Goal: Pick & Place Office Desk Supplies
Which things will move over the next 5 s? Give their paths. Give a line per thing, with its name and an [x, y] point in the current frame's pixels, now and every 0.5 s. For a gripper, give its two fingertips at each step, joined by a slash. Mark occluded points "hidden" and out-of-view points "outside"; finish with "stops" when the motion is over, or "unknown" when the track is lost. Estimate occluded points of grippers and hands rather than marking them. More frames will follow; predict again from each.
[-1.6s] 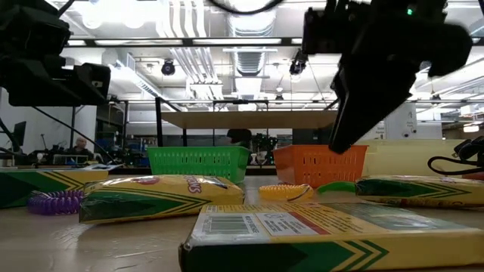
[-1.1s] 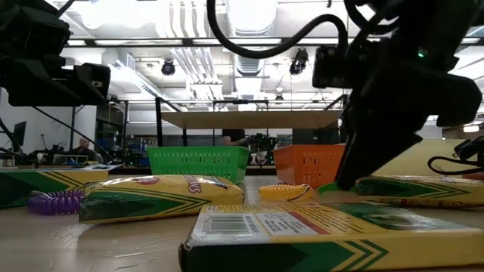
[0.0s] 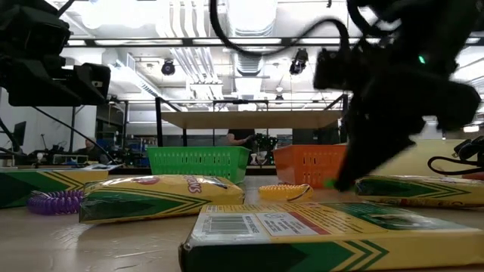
green rubber band: [343, 184] [366, 137] [389, 91] [404, 91] [407, 133] hidden hidden hidden hidden hidden hidden
robot's left gripper: [101, 101]/[79, 102] [99, 105]/[77, 106] [98, 107]/[76, 108] stops
robot's right gripper: [335, 184]/[335, 184] [332, 51]/[332, 51] [378, 40]/[378, 40] [392, 98]/[392, 98] [391, 148]/[391, 148] [388, 150]/[393, 150] [378, 142]/[385, 144] [336, 84]/[341, 89] [318, 42]/[320, 49] stops

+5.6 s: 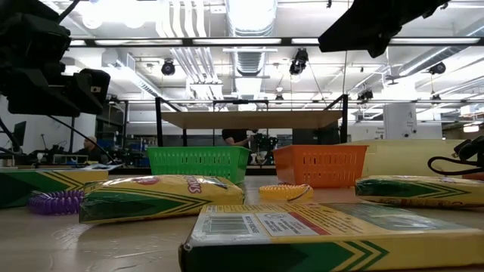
orange rubber band: hidden hidden hidden hidden hidden hidden hidden hidden hidden [129, 172] [142, 105]
robot's left gripper: [100, 110]/[79, 112] [114, 82]/[98, 95] [119, 54]/[102, 55] [136, 90]/[134, 88] [131, 141]/[135, 142] [127, 169]/[131, 172] [128, 172]/[132, 176] [129, 176]/[132, 180] [131, 179]/[131, 180] [138, 165]/[138, 165] [147, 115]/[147, 115]

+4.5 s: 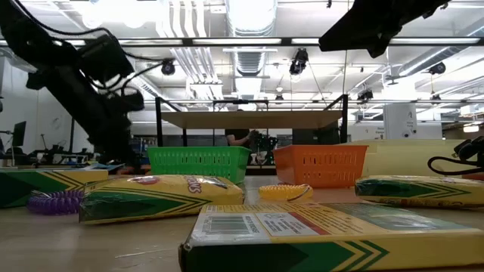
orange rubber band: [129, 172] [142, 105] [171, 59] [234, 69] [280, 107] [307, 144] [327, 173] [325, 158] [323, 146] [329, 184] [334, 191]
robot's left gripper: [138, 165]/[138, 165] [147, 115]/[147, 115] [166, 52]/[166, 52] [223, 49]/[223, 49] [280, 87]/[280, 87] [305, 135]/[305, 135] [316, 159]/[316, 159] [315, 154]/[314, 153] [312, 124]/[310, 119] [300, 163]/[296, 164] [304, 167]/[301, 169]

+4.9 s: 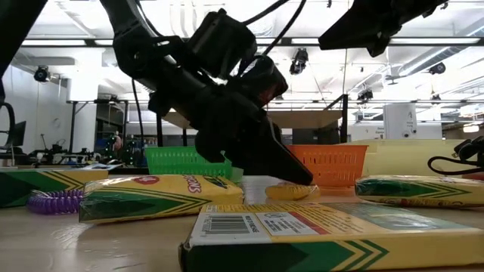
robot's left gripper: [303, 170]/[300, 171] [291, 91]/[288, 85] [180, 5]/outside [127, 47]/[101, 40] [123, 48]/[99, 43] [111, 44]/[89, 50] [101, 67]/[73, 75] [98, 82]/[69, 92] stops
robot's right gripper: [319, 44]/[319, 47] [319, 44]/[319, 47] [319, 44]/[319, 47] [318, 43]/[319, 47] [318, 43]/[319, 47] [318, 43]/[319, 46] [318, 43]/[319, 46] [318, 43]/[319, 46] [318, 43]/[319, 46] [326, 50]/[326, 54] [342, 107]/[337, 108]

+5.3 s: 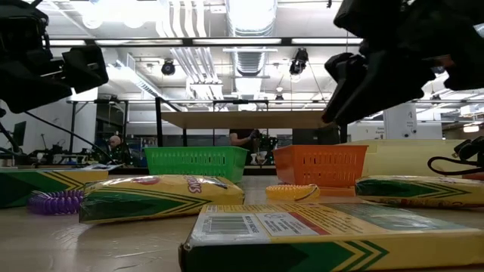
orange rubber band: [334, 191] [334, 191] [334, 191] [334, 191] [334, 189] [333, 191] [329, 189] [316, 180] [303, 170] [298, 136] [324, 81]
orange plastic basket: [320, 165] [320, 165] [320, 165] [317, 165] [302, 156] [302, 162] [306, 165] stops
robot's right gripper: [335, 125]/[324, 123] [336, 163]/[324, 158] [345, 187]/[334, 183] [350, 192]/[340, 189] [354, 196]/[346, 193] [348, 193]/[346, 192] [343, 187]/[343, 187] [323, 163]/[322, 163] [312, 155]/[312, 155] [306, 127]/[306, 127] [336, 56]/[336, 56]

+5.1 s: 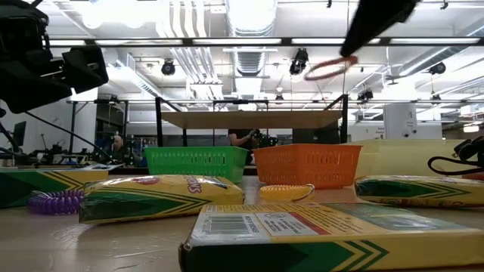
orange rubber band: [330, 69] [377, 92] [390, 130] [394, 148] hidden hidden hidden hidden hidden hidden hidden
robot's right gripper: [344, 58]/[344, 58] [378, 76]/[378, 76] [391, 115]/[392, 115] [389, 131]/[389, 131] [384, 130]/[390, 132] [377, 122]/[383, 124] [327, 53]/[329, 58] [326, 49]/[325, 53] [330, 69]/[332, 73] [326, 60]/[328, 65] [326, 60]/[328, 65]

